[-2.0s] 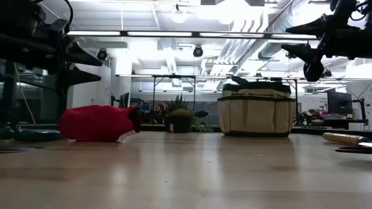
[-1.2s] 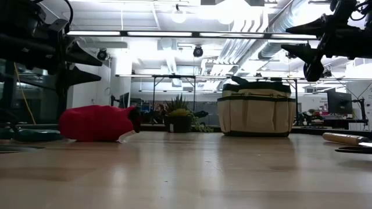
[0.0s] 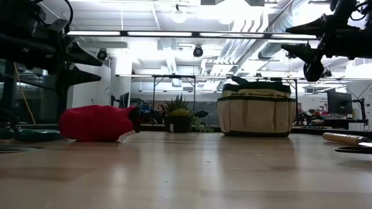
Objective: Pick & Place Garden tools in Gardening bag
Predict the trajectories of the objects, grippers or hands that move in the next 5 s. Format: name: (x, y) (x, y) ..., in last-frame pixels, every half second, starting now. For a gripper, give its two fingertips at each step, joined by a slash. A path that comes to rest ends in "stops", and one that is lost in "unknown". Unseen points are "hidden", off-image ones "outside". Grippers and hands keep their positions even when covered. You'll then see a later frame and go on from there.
robot's right gripper: (285, 33)/(282, 46) (285, 33)/(282, 46) (285, 33)/(282, 46) (285, 33)/(282, 46) (288, 28)/(283, 43) (294, 13)/(287, 28) (303, 5)/(294, 21) outside/(319, 11) outside outside outside

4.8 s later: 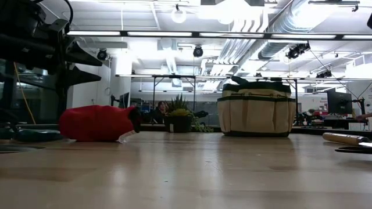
dark green pruning shears: (365, 150) (365, 150) (365, 150) (365, 148) (363, 145) hidden hidden (285, 1) hidden hidden (238, 1)
robot's left gripper: (101, 79)/(102, 67) (101, 79)/(102, 67) (101, 79)/(102, 67) (101, 79)/(102, 67) (101, 79)/(102, 67) (101, 79)/(102, 67) (101, 80)/(102, 67) (101, 79)/(102, 67) (101, 78)/(101, 68) (103, 73)/(104, 61) (110, 34)/(105, 18)

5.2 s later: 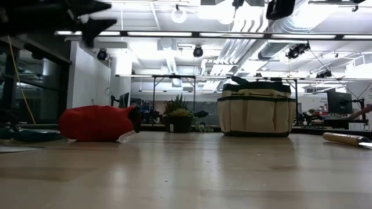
dark green pruning shears: (238, 1) (228, 2) (231, 2) (231, 2) (230, 2) (229, 2) (229, 2) (229, 2) (226, 2) (221, 6) (219, 19)
robot's left gripper: (120, 18)/(114, 5) outside outside outside outside outside outside outside outside outside outside

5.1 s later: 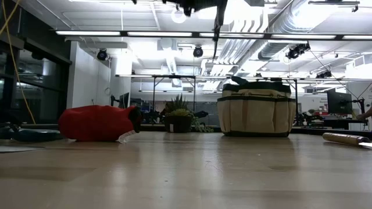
dark green pruning shears: (219, 22) (212, 32) (211, 38) (211, 45) (200, 50) (198, 52) (208, 56) (214, 62) (217, 67) (220, 72) (222, 74)
robot's left gripper: (226, 2)/(226, 1) (217, 16)/(217, 15) (223, 32)/(223, 30) (217, 28)/(217, 27) (205, 42)/(205, 41) (195, 39)/(196, 37) (207, 43)/(207, 42) (219, 50)/(219, 49) (221, 58)/(222, 58) (222, 59)/(223, 59) (225, 60)/(226, 60)

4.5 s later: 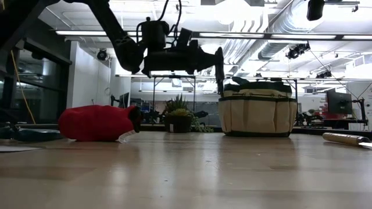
dark green pruning shears: (220, 72) (222, 74) (224, 76) (226, 78) (224, 81) (226, 80) (226, 83) (223, 88) stops
robot's left gripper: (222, 59)/(223, 59) (225, 60)/(226, 60) (227, 68)/(228, 67) (228, 63)/(229, 63) (227, 68)/(228, 67) (228, 64)/(228, 63) (232, 69)/(232, 68) (229, 75)/(230, 74) (231, 75)/(232, 74) stops

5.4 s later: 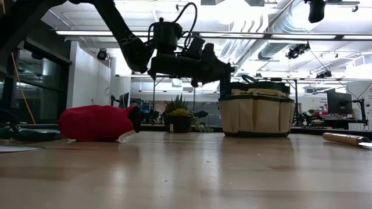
robot's left gripper: (229, 75)/(234, 70) (228, 79)/(235, 71) (223, 78)/(230, 72) (219, 65)/(224, 59) (220, 61)/(224, 56) (228, 58)/(228, 58) (230, 55)/(230, 55) (227, 51)/(227, 51) (215, 34)/(215, 34) (190, 38)/(190, 38) (156, 46)/(156, 46)

